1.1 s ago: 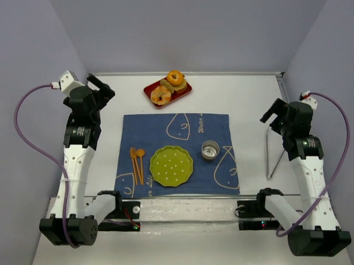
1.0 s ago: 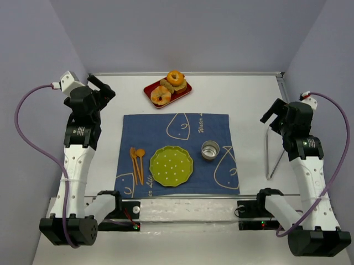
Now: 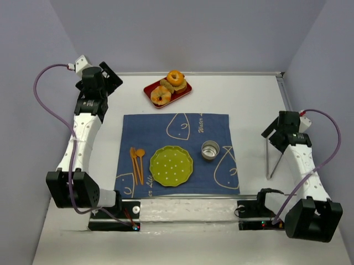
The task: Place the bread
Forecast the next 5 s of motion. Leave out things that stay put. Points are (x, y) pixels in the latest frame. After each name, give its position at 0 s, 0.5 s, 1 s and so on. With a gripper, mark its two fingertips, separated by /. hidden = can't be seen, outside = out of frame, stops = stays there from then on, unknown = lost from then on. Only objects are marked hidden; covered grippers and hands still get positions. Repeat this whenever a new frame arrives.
metal tongs: (275, 151) (275, 150) (275, 150) (275, 145) (277, 131) (254, 109) (202, 95) (180, 99) (180, 100) (177, 101) (181, 98)
robot's left gripper: (100, 89)/(116, 77) (101, 87)/(117, 76) (98, 82)/(114, 71) (95, 82)/(110, 70) (90, 80)/(106, 68) (85, 82)/(101, 68) (98, 94)/(112, 80) (102, 113)/(116, 99) (100, 115)/(115, 101) stops
robot's right gripper: (269, 136)/(285, 150) (270, 150)/(284, 165) (265, 154)/(278, 168) (268, 151)/(277, 160) (271, 137)/(279, 143) (256, 114)/(263, 118) (204, 97)/(210, 97) (184, 105)/(191, 104) (183, 108)/(190, 107) (181, 112)/(186, 112) (183, 99)/(187, 98)

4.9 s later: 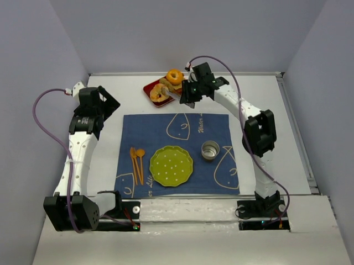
ring-shaped orange-striped bread roll: (159, 93) (162, 105) (170, 160) stops
metal tongs: (177, 97) (189, 110) (199, 158) (196, 160) (191, 155) (199, 141) (218, 118) hidden (250, 129) stops
robot's right gripper: (180, 102)/(185, 101) (197, 120)/(200, 119) (208, 167)/(211, 165) (207, 168)/(214, 164) (202, 154)/(207, 152) (206, 138)/(210, 135) (229, 109)/(234, 109) (255, 109)/(259, 110) (248, 133)/(255, 135) (246, 127)/(264, 135) (257, 106)/(277, 115)

